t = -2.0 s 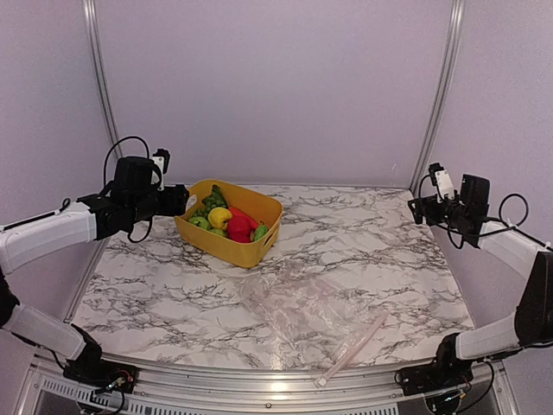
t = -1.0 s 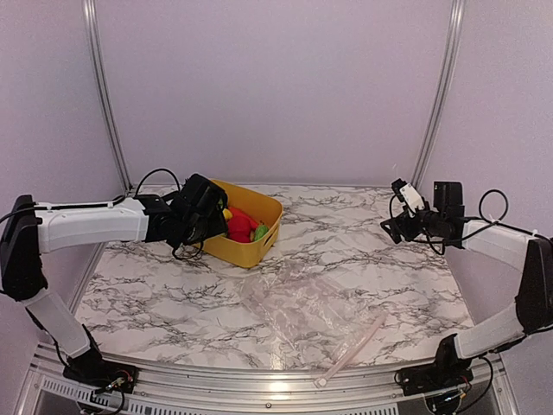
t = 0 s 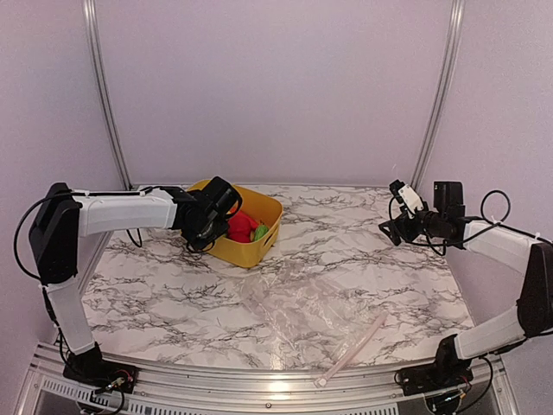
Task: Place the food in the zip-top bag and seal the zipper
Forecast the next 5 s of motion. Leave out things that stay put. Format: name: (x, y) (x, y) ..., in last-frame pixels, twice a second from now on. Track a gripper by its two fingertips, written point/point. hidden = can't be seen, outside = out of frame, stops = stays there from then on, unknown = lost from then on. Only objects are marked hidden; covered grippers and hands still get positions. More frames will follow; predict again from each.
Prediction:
yellow plastic basket: (229, 223) (237, 225) (223, 231) (206, 239) (199, 248) (206, 251) stops
clear zip-top bag: (312, 317) (312, 317) (312, 317) (312, 317) (312, 317) (311, 317) (310, 317) (307, 317) (305, 317) (305, 308) (314, 262)
yellow lemon: hidden (229, 218) (219, 224) (210, 233) (211, 242) (221, 245) stops
red apple: (239, 228) (242, 230) (227, 240) (209, 251) (205, 263) (212, 264) stops
robot's left gripper: (203, 237)/(215, 229) (201, 234)/(204, 231) (177, 231)/(177, 231) (168, 233)/(168, 233) (166, 236)/(166, 236) (164, 224)/(183, 229) (145, 193)/(173, 192) (149, 187)/(176, 185) (152, 185)/(177, 183) (154, 190)/(178, 187) (183, 172)/(209, 172)
robot's right gripper: (379, 227)/(400, 210) (380, 227)/(400, 210) (380, 227)/(400, 210) (377, 233)/(393, 214) (371, 280)/(372, 257) (373, 317)/(369, 302) (385, 328)/(379, 309) (381, 333)/(373, 315) (372, 333)/(364, 317) (360, 324)/(358, 318) (377, 238)/(377, 238)

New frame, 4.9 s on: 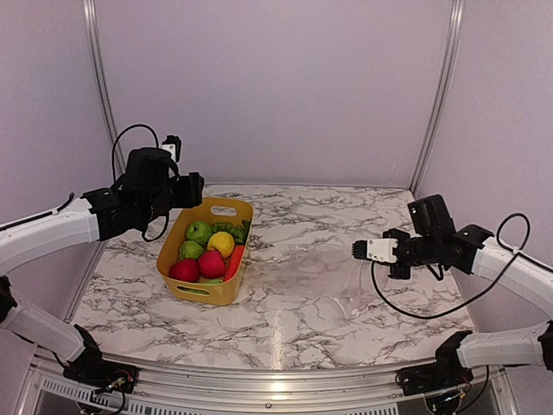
clear zip-top bag: (309, 278) (331, 198) (326, 181) (321, 185) (319, 191) (314, 197) (312, 196) (319, 189) (346, 174) (376, 154) (358, 187)
robot's left gripper: (179, 183)/(203, 182) (183, 135)/(219, 138) (269, 192)/(297, 191) (309, 188)/(335, 181) (308, 203)/(325, 196) (307, 210)/(307, 210) (313, 203)/(313, 203) (314, 207)/(314, 207) (294, 191)/(320, 191) (217, 200)/(254, 205) (167, 202)/(205, 200)
robot's right gripper: (369, 258)/(369, 258) (379, 185)/(379, 185) (353, 195)/(353, 195) (341, 198)/(341, 198) (335, 201)/(335, 201) (337, 193)/(337, 192) (332, 185)/(337, 182) (335, 183)/(335, 183) (357, 171)/(358, 171) (400, 142)/(400, 141) (352, 201)/(352, 201)

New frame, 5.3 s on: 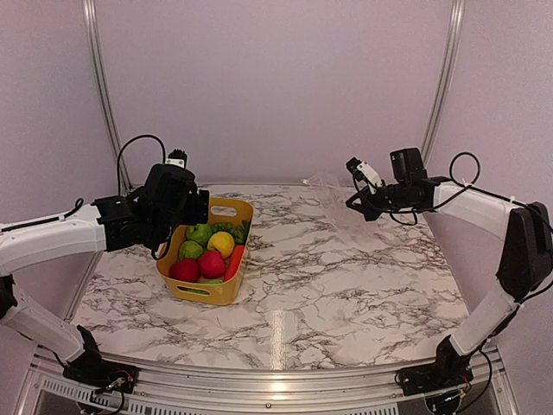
clear zip-top bag: (346, 208) (341, 214) (341, 214) (341, 214) (341, 214) (341, 213) (339, 207) (332, 192) (319, 202) (312, 201) (320, 193)
yellow lemon: (221, 245) (221, 245) (221, 245) (221, 246) (220, 246) (219, 247) (219, 237) (230, 197) (290, 179) (314, 191) (314, 194)
robot's left gripper: (165, 194)/(203, 197) (204, 208)/(230, 211) (210, 227)/(237, 232) (208, 241)/(233, 246) (209, 240)/(233, 245) (207, 241)/(234, 247) (206, 239)/(229, 244) (211, 191)/(237, 192) (276, 179)/(297, 174) (300, 195)/(319, 189) (298, 197)/(317, 190)
robot's right gripper: (347, 204)/(347, 204) (345, 210)/(345, 210) (345, 210)/(345, 210) (344, 210)/(345, 210) (344, 210)/(344, 210) (344, 211)/(344, 210) (345, 205)/(345, 205) (338, 186)/(338, 186) (322, 196)/(322, 196) (317, 193)/(317, 193) (322, 180)/(322, 180)

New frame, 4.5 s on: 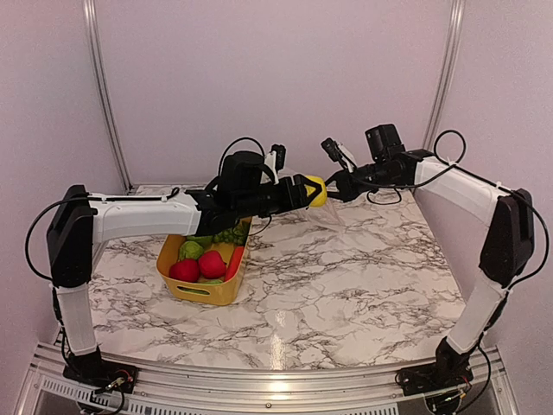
clear zip-top bag: (312, 201) (321, 193) (329, 192) (332, 203) (338, 201) (355, 182) (352, 185) (349, 205) (347, 210) stops
yellow lemon: (314, 191) (314, 194) (321, 201) (337, 216) (345, 221) (356, 201) (354, 199) (348, 215) stops
robot's left gripper: (300, 195)/(319, 189) (298, 198)/(317, 191) (301, 198)/(322, 188) (298, 198)/(323, 183) (300, 198)/(322, 190) (230, 215)/(262, 219) (197, 227)/(234, 231) (197, 234)/(231, 246) (199, 243)/(226, 250) (199, 253)/(229, 261) (199, 259)/(225, 267)
robot's right gripper: (317, 192)/(317, 192) (323, 180)/(323, 180) (318, 182)/(318, 182) (322, 179)/(322, 179) (342, 181)/(342, 181) (379, 152)/(379, 152) (359, 189)/(359, 189) (355, 192)/(355, 192) stops

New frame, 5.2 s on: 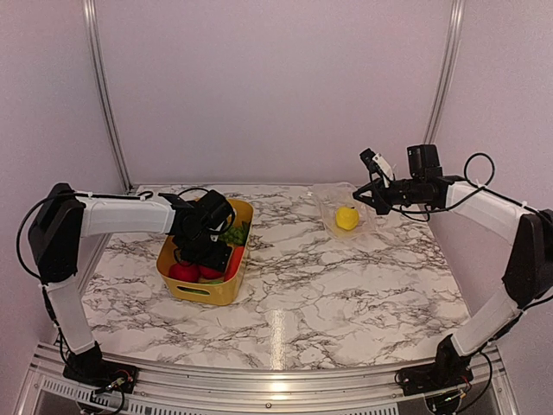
clear zip-top bag: (346, 210) (338, 203) (310, 210) (304, 209) (304, 209) (306, 209) (311, 216) (322, 191) (330, 179) (334, 180) (336, 182)
yellow lemon: (347, 218) (343, 217) (316, 225) (309, 222) (306, 221) (312, 221) (319, 231) (323, 218) (325, 210) stops
red apple: (212, 265) (209, 240) (236, 181) (280, 180) (298, 184) (293, 193) (300, 221) (314, 207) (326, 200) (336, 206) (344, 208)
robot's left gripper: (200, 259)/(224, 267) (196, 237)/(221, 242) (223, 181)/(244, 177) (270, 177)/(289, 174) (285, 186)/(306, 182) (277, 194)/(300, 188) (275, 194)/(304, 185) (277, 174)/(306, 168) (238, 182)/(271, 180) (205, 222)/(237, 227) (197, 248)/(224, 256)
robot's right gripper: (354, 195)/(354, 195) (351, 191)/(351, 191) (320, 190)/(320, 190) (307, 188)/(307, 188) (308, 186)/(308, 186) (309, 184)/(309, 184) (306, 183)/(306, 183) (317, 176)/(317, 176) (344, 175)/(344, 175) (345, 176)/(345, 176) (357, 153)/(357, 153)

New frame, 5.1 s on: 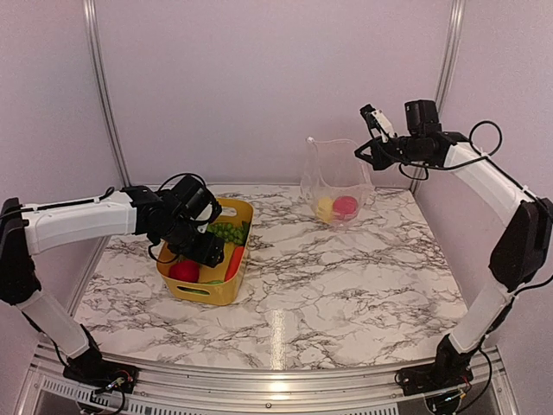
clear zip-top bag: (336, 182) (337, 184) (334, 188) (334, 188) (334, 191) stops
yellow lemon: (327, 208) (327, 209) (325, 217) stops
red apple: (345, 207) (346, 209) (343, 215) stops
robot's left gripper: (197, 251)/(223, 260) (200, 268)/(217, 278) (205, 270)/(218, 282) (203, 268)/(217, 283) (187, 255)/(205, 269) (176, 248)/(199, 262) (172, 253)/(194, 267) (175, 259)/(196, 271) (176, 259)/(195, 270) (172, 252)/(196, 267) (171, 257)/(191, 270)
robot's right gripper: (356, 153)/(356, 153) (354, 156)/(354, 156) (353, 161)/(353, 161) (353, 162)/(353, 162) (352, 165)/(352, 165) stops

